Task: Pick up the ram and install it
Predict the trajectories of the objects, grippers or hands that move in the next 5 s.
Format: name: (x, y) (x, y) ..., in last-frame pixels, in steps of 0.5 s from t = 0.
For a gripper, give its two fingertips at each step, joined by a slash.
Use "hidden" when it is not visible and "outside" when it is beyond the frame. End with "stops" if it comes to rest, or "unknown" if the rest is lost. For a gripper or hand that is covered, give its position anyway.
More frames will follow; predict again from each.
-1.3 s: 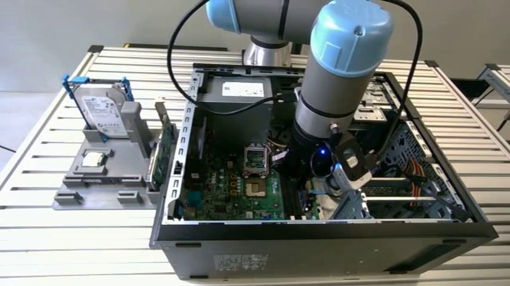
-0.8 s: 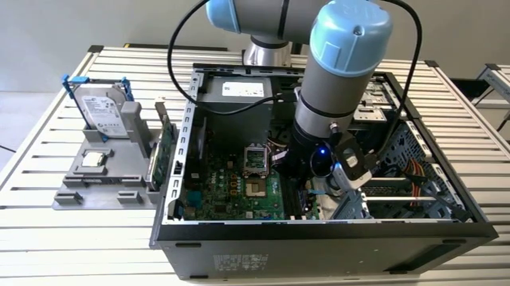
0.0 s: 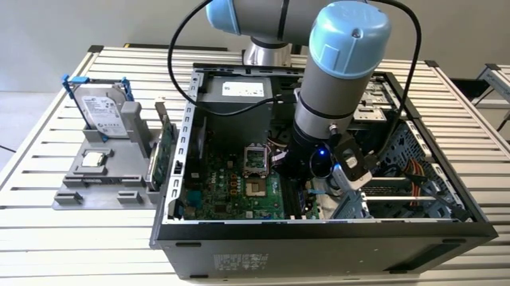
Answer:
gripper: (299, 185)/(299, 185) (299, 185)/(299, 185) (299, 185)/(299, 185) (322, 181)/(279, 183) (322, 180)/(279, 182) (323, 177)/(280, 180) (325, 173)/(281, 175) (327, 170)/(281, 172) (328, 168)/(282, 170) (328, 168)/(282, 170) (304, 173)/(304, 173)

